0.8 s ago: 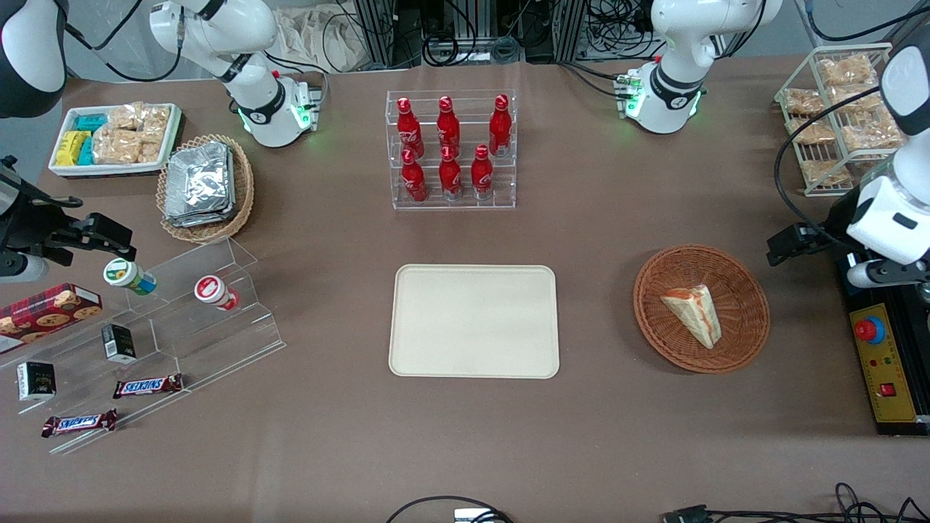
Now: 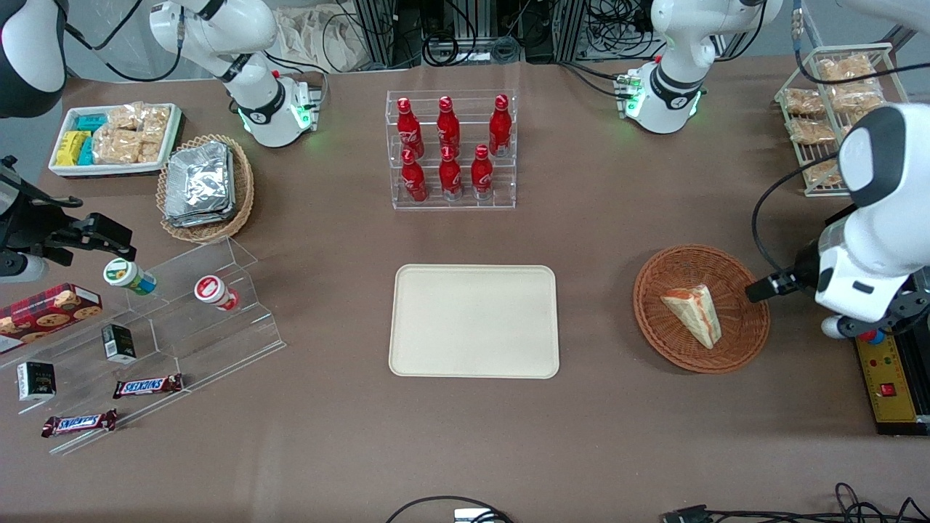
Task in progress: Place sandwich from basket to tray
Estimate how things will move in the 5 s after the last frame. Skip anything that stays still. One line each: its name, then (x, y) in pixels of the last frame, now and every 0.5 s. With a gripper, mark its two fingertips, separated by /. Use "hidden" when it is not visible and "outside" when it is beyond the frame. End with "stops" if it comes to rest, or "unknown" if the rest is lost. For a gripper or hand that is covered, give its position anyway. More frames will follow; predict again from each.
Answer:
wrapped triangular sandwich: (696, 312) (696, 312) (696, 312) (696, 312) (701, 316) (704, 320) (637, 321) hidden hidden hidden (536, 331)
gripper: (752, 296)/(799, 278) (720, 313)/(754, 286) (698, 312)/(725, 285) (686, 313)/(711, 287) (695, 314)/(705, 303) (707, 311)/(716, 304) (642, 306)/(652, 304) (536, 311)/(544, 311) (529, 324)/(550, 323) (551, 307)/(597, 301) (661, 268)/(710, 261)

